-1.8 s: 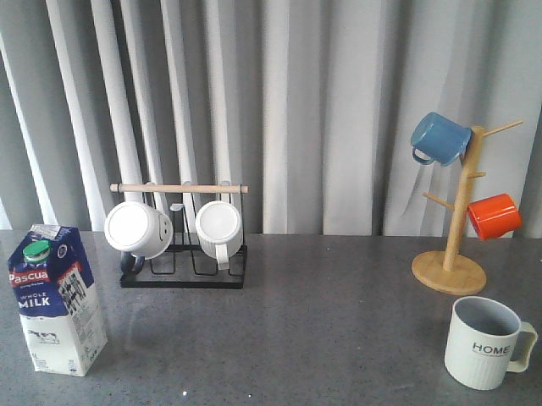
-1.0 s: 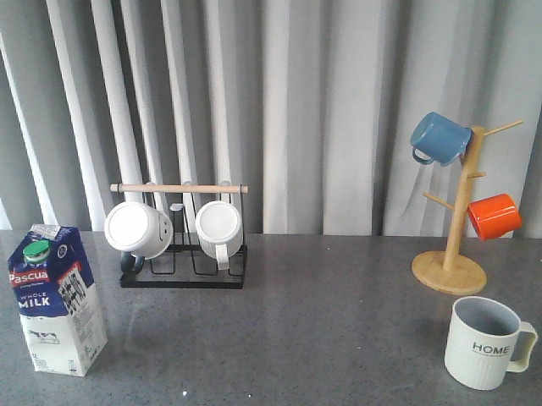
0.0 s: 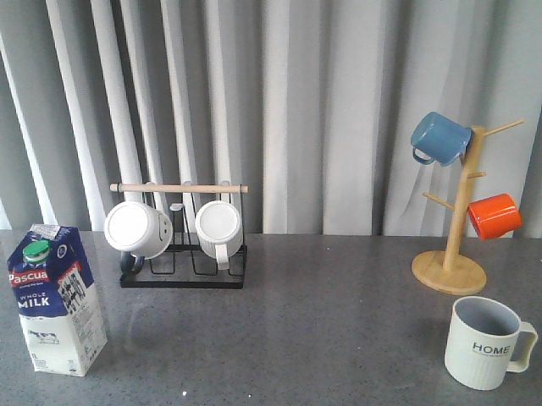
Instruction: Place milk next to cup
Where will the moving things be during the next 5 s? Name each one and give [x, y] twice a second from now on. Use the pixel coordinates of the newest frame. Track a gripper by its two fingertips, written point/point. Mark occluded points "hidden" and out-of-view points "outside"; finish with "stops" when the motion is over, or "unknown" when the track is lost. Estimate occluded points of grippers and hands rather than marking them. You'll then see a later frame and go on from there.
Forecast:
white HOME mug: [487, 343] [487, 343] [487, 343] [487, 343] [487, 343] [487, 343] [487, 343] [487, 343] [494, 341] [491, 333] [365, 300]
robot's left gripper: outside outside outside outside/[19, 217] outside/[16, 217] stops
robot's right gripper: outside outside outside [526, 300]/outside [532, 282]/outside outside outside [533, 368]/outside [519, 347]/outside [506, 337]/[508, 338] [379, 303]/[380, 303]

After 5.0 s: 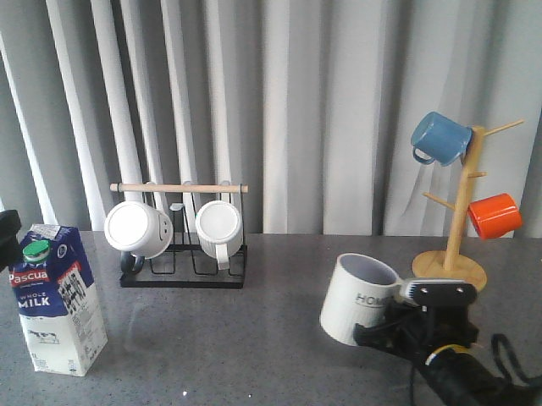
white HOME mug: [362, 299] [316, 320] [296, 331] [293, 334] stops
robot's left gripper: outside/[14, 219] outside/[14, 219] outside/[14, 219] outside/[14, 219] outside/[14, 219] outside/[14, 219] outside/[14, 219] outside/[14, 219] outside/[14, 219] outside/[22, 174] [31, 223]/[71, 219]
robot's right gripper: [377, 302]/[379, 302] [326, 326]/[328, 326] [323, 324]/[325, 323] [315, 331]/[328, 327] [318, 330]/[333, 326] [338, 321]/[354, 315] [459, 237]/[481, 231] outside outside stops

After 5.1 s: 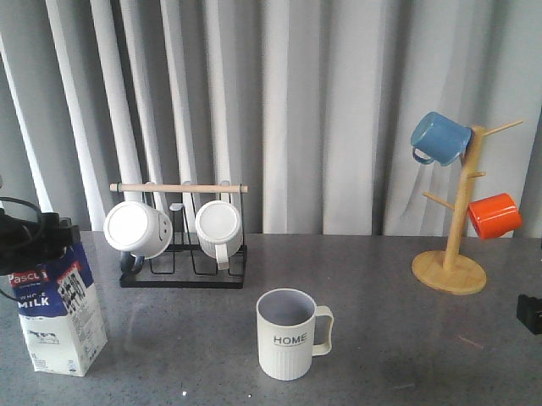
blue and white milk carton: [58, 300] [55, 293] [53, 286] [70, 267] [91, 246] [113, 226] [176, 278] [218, 301] [229, 295] [232, 300] [235, 303]
robot's left gripper: [35, 229]/[74, 225] [46, 246]/[78, 242] [44, 244]/[72, 240] outside/[21, 162] outside/[32, 187] [93, 170]/[123, 170] [161, 256]/[191, 253] [213, 241]/[243, 240] [220, 251]/[248, 250] [231, 252]/[258, 251] [231, 252]/[258, 251]

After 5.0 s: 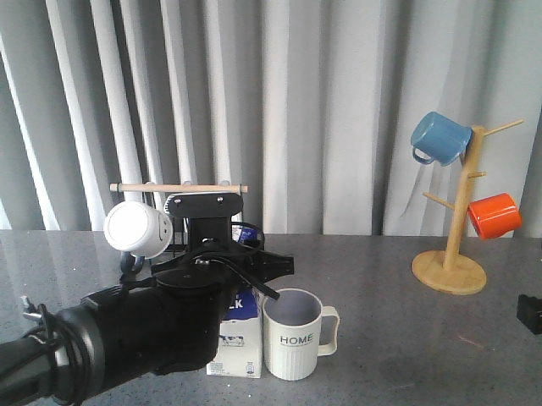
robot's left gripper: [231, 252]/[258, 251] [230, 253]/[258, 252] [221, 256]/[266, 254] [201, 200]/[251, 196] [191, 141]/[191, 141] [215, 130]/[215, 130] [261, 142]/[261, 142] [100, 296]/[100, 296] outside outside outside

